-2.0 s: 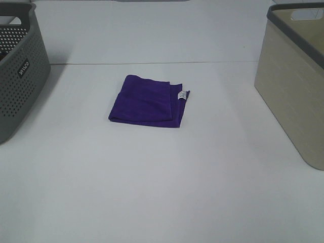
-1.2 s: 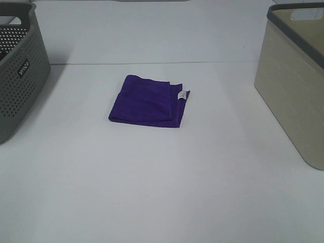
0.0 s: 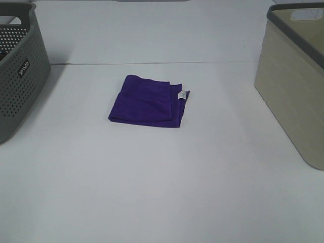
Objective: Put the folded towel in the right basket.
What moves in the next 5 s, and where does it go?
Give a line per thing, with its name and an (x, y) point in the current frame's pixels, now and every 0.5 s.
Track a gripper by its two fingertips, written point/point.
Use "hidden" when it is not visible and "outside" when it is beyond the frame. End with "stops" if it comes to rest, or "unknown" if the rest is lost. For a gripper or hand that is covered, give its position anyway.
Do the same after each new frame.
folded purple towel: (148, 102) (148, 102) (148, 102) (148, 102) (148, 102) (148, 102) (148, 102) (148, 102) (148, 102) (141, 103) (106, 108)
black robot gripper: outside outside outside outside outside outside (193, 42)/(238, 57) (182, 60)/(222, 73) (170, 78)/(206, 90) (155, 94)/(183, 105) (126, 108)/(132, 111)

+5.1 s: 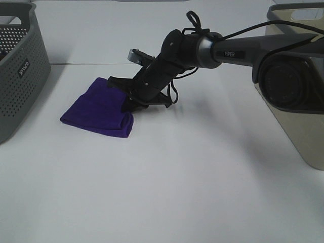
folded purple towel: (101, 108) (113, 87) (133, 57) hidden hidden (319, 30) hidden hidden hidden hidden hidden
black robot gripper: (122, 109)/(125, 112) (121, 78)/(124, 80) (123, 30)/(126, 32) outside outside outside outside outside outside outside outside

